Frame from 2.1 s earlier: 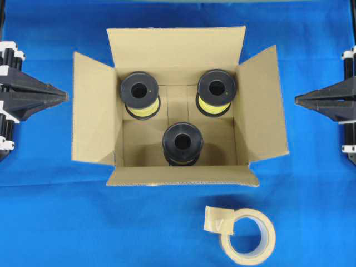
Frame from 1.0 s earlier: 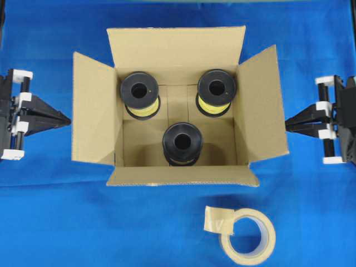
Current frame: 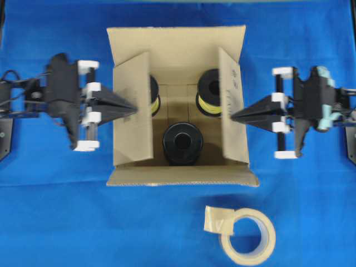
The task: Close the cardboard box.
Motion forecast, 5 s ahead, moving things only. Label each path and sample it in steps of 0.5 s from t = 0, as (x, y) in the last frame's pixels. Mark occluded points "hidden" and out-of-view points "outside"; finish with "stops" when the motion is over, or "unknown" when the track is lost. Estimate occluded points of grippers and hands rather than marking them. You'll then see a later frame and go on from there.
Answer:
cardboard box: (180, 107) (180, 107) (180, 104) (180, 102) (180, 101) (180, 101) (180, 101) (180, 100) (179, 95) stops
robot's left gripper: (127, 109) (145, 115) (169, 82) (190, 54) (194, 66) (193, 65) (191, 66) (189, 66) stops
robot's right gripper: (244, 118) (222, 121) (222, 120) (222, 121) (222, 120) (226, 124) (254, 181) (249, 208) (242, 178) (235, 135) (232, 135)

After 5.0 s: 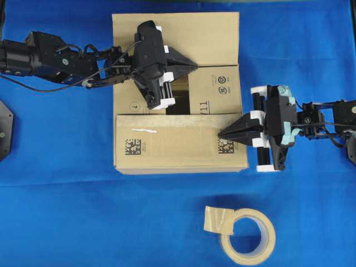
cardboard box: (179, 95) (179, 95) (179, 95) (179, 95) (179, 100) (179, 111) (180, 118) stops
robot's left gripper: (189, 67) (188, 51) outside (172, 1) (174, 13) (170, 58) (161, 94) (156, 106) stops
robot's right gripper: (232, 135) (232, 135) (232, 135) (232, 135) (232, 135) (231, 135) (231, 135) (231, 132) (231, 116) (231, 110) (232, 110)

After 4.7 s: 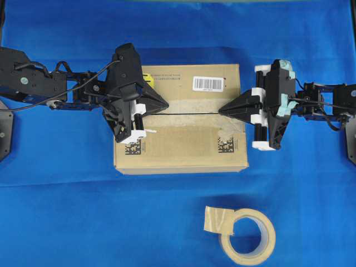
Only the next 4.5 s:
robot's left gripper: (157, 107) (143, 108) (115, 112) (118, 115) stops

